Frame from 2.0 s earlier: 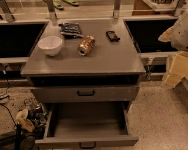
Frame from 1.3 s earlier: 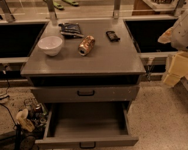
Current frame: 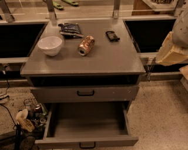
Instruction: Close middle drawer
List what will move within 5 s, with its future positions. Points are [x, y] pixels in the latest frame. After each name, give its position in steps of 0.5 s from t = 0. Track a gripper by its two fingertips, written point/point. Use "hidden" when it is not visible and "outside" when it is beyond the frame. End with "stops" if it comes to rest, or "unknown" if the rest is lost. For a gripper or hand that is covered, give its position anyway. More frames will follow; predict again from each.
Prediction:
robot gripper: [156, 59]/[157, 62] [154, 67]/[155, 70] [149, 81]/[150, 84] [146, 90]/[147, 94] [146, 90]/[147, 94] [144, 105]/[144, 108] [140, 122]/[140, 125] [137, 128]/[137, 131] [130, 144]/[130, 148] [127, 145]/[127, 148] [119, 146]/[119, 149]

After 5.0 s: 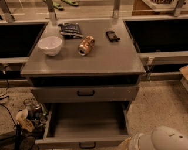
robot gripper: [119, 146]/[119, 149] [120, 147]/[119, 149] [122, 148]/[122, 149] [122, 149]/[122, 149] [118, 148]/[118, 149] [115, 147]/[114, 149] [115, 147]/[114, 149] [116, 148]/[115, 149] [113, 147]/[112, 149] [111, 145]/[110, 146] [111, 144]/[110, 146]

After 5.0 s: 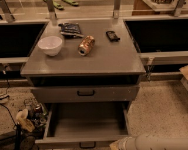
grey drawer with black handle: [88, 124] [88, 124] [88, 123] [88, 119] [88, 118] stops
robot gripper: [111, 144]/[110, 146] [112, 144]/[109, 146] [115, 142]/[106, 149] [121, 137]/[106, 149] [120, 137]/[105, 149] [114, 142]/[108, 147] [111, 144]/[110, 146] [106, 138]/[104, 140] [104, 136]/[102, 138] [103, 136]/[101, 137] [102, 135]/[101, 137]

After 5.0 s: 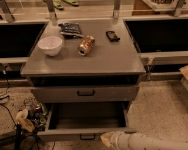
grey drawer with black handle: [88, 117] [88, 115] [88, 113] [88, 112] [88, 112] [88, 112] [88, 112] [88, 111] [88, 110] [88, 109] [88, 107]
robot gripper: [102, 135]/[101, 137] [105, 133]/[99, 139] [108, 131]/[97, 141] [108, 131]/[97, 141] [102, 135]/[101, 137] [102, 132]/[100, 134] [100, 128]/[98, 129] [101, 127]/[96, 131] [102, 126]/[94, 133] [105, 125]/[92, 135] [112, 122]/[91, 139]

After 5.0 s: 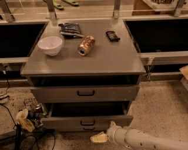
grey drawer with black handle: [88, 107] [88, 107] [88, 107] [88, 107] [88, 106] [88, 105] [88, 104] [88, 104] [88, 103] stops
robot gripper: [112, 122]/[91, 139] [106, 124]/[94, 134] [103, 125]/[96, 130] [101, 125]/[98, 127] [100, 123]/[98, 124] [99, 120]/[97, 121] [98, 117]/[96, 118] [97, 117]/[96, 118] [97, 116]/[95, 117] [97, 115]/[94, 117] [99, 115]/[91, 119]

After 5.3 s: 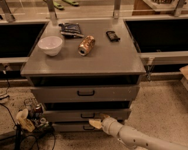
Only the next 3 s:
robot gripper: [100, 114]/[89, 120] [107, 113]/[87, 123] [105, 113]/[89, 121] [99, 115]/[92, 118] [98, 115]/[93, 118] [105, 113]/[88, 122] [110, 112]/[86, 124]

